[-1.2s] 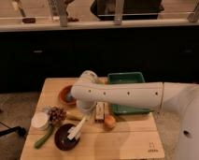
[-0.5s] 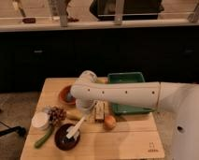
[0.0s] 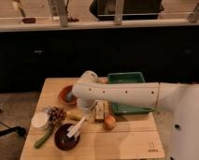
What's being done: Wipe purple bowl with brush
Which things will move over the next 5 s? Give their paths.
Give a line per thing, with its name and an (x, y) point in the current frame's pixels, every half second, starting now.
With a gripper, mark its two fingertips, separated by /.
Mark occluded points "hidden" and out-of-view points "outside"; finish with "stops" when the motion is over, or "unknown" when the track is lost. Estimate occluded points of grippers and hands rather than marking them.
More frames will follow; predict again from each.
white dish brush: (81, 123) (80, 122) (77, 125) (74, 127) (72, 129) (72, 132) (74, 130) (76, 127) (72, 128) (73, 132) (78, 130)
robot's right gripper: (86, 119)/(85, 118) (86, 119)/(85, 118) (83, 121)/(82, 120) (79, 122)/(77, 121) (79, 125)/(77, 124) (78, 127)/(77, 126) (81, 127)/(80, 126) (82, 122)/(81, 121) (77, 123)/(76, 122) (78, 128)/(76, 127) (84, 126)/(83, 125)

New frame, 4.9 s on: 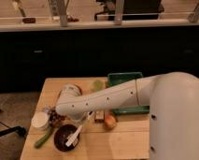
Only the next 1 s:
white dish brush: (78, 131) (76, 127) (72, 128)
robot's right gripper: (84, 127)/(82, 126) (83, 123)/(81, 122) (77, 123)/(76, 122)

